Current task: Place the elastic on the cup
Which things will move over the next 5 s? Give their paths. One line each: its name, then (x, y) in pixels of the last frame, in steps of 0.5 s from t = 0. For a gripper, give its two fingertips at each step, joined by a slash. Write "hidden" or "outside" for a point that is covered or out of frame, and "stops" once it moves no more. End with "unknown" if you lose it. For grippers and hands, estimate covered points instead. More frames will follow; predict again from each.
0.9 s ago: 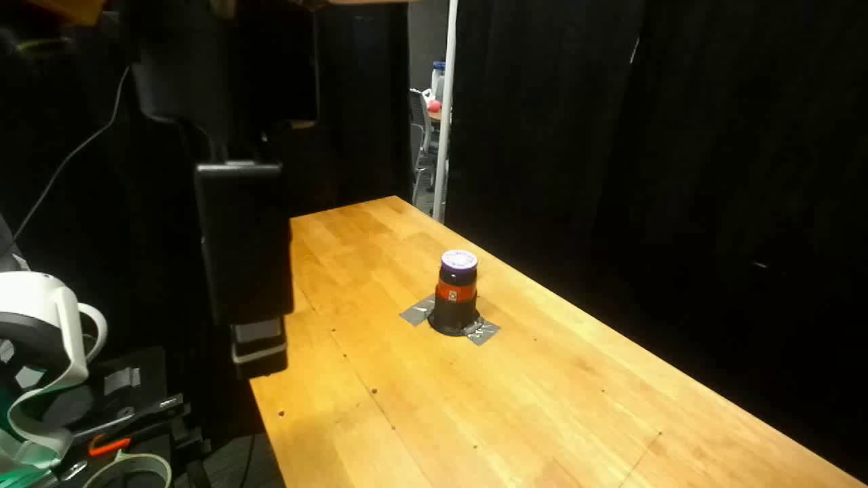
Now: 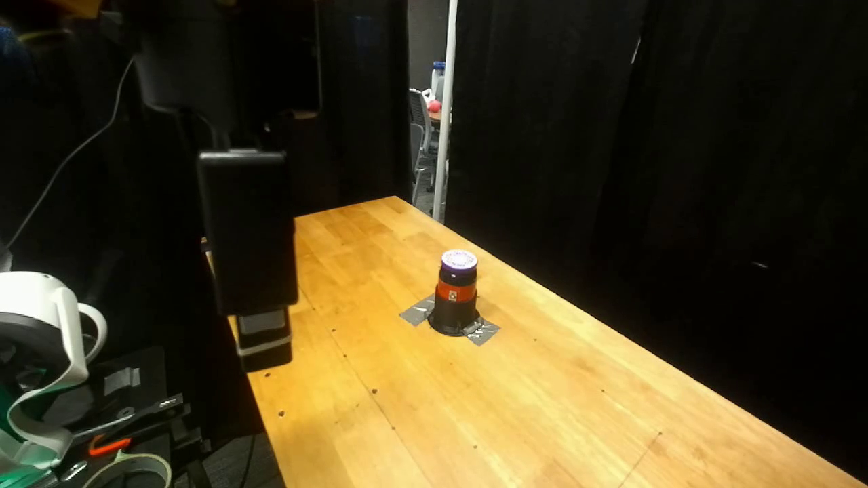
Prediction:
beige elastic band: (255, 321) (255, 321) (255, 321) (255, 321) (255, 321) (255, 321) (255, 321) (255, 321) (255, 321) (281, 270) (329, 222)
gripper: (270, 366)/(263, 289) (270, 366)/(263, 289) (270, 366)/(263, 289) (270, 366)/(263, 289) (270, 366)/(263, 289) (270, 366)/(263, 289) (270, 366)/(263, 289) (270, 366)/(263, 289) (270, 366)/(263, 289) (271, 363)/(263, 288) (342, 218)/(318, 205)

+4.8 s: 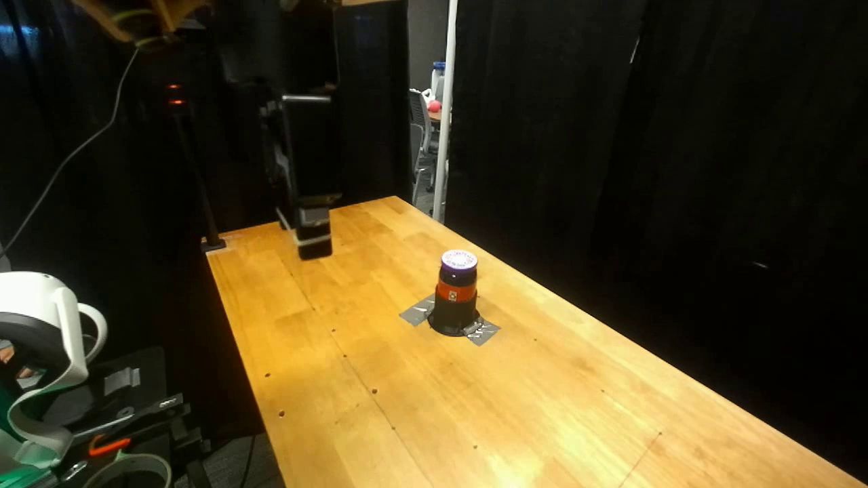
beige elastic band: (302, 228) (368, 213) (434, 198) (466, 226) (477, 258) (469, 271) (462, 272) (457, 277) stops
gripper: (315, 267)/(293, 236) (381, 190)/(359, 181) (448, 207)/(425, 191) (481, 240)/(458, 222) (489, 273)/(467, 252) (478, 289)/(459, 264) (474, 286)/(455, 260) (455, 293)/(437, 265) (446, 301)/(431, 274) (436, 286)/(430, 277) (429, 275)/(427, 272)

